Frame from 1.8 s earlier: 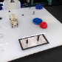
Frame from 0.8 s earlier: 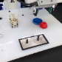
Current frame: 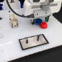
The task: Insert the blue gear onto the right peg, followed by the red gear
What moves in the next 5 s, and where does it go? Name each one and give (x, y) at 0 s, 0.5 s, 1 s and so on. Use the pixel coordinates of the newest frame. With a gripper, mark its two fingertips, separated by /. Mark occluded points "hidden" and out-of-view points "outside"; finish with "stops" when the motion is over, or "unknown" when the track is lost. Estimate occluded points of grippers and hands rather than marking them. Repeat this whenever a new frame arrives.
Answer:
blue gear: (38, 21) (39, 21) (41, 21) (42, 19) (45, 18) (45, 21) (44, 26) (42, 33) (41, 35) (40, 35) (39, 37)
red gear: (44, 25) (44, 25) (45, 25) (46, 26) (46, 26) (46, 26) (46, 26) hidden hidden hidden hidden
robot gripper: (33, 24)/(47, 22) (34, 24)/(46, 22) (36, 23)/(46, 21) (37, 22)/(48, 20) (39, 21)/(50, 19) (39, 24)/(51, 22) (37, 30)/(51, 27) (35, 37)/(49, 34) (34, 39)/(48, 36) (34, 39)/(47, 36) (33, 41)/(46, 39)

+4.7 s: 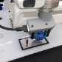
blue gear: (40, 36) (39, 39) (39, 39) (39, 39) stops
red gear: hidden hidden hidden hidden (46, 26) (46, 26) (46, 26) (47, 27) (47, 27) (49, 26) (52, 23)
robot gripper: (33, 39)/(46, 36) (33, 42)/(45, 40) (33, 43)/(46, 41) (34, 37)/(50, 34) (36, 32)/(54, 29) (39, 30)/(55, 27) (42, 27)/(57, 24) (42, 30)/(56, 27) (42, 30)/(56, 27) (45, 29)/(53, 28) (48, 27)/(56, 25)

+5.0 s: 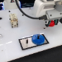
red gear: (52, 23) (50, 21) (48, 20) (44, 26) (43, 31) (42, 33) (41, 35) (40, 35) (40, 35) (40, 37) (39, 38)
robot gripper: (48, 27)/(56, 25) (46, 25)/(55, 23) (43, 24)/(53, 23) (38, 30)/(49, 28) (38, 36)/(49, 34) (37, 37)/(48, 35) (36, 38)/(47, 36) (36, 39)/(46, 37) (35, 39)/(46, 37) (35, 40)/(45, 38) (33, 42)/(45, 39)

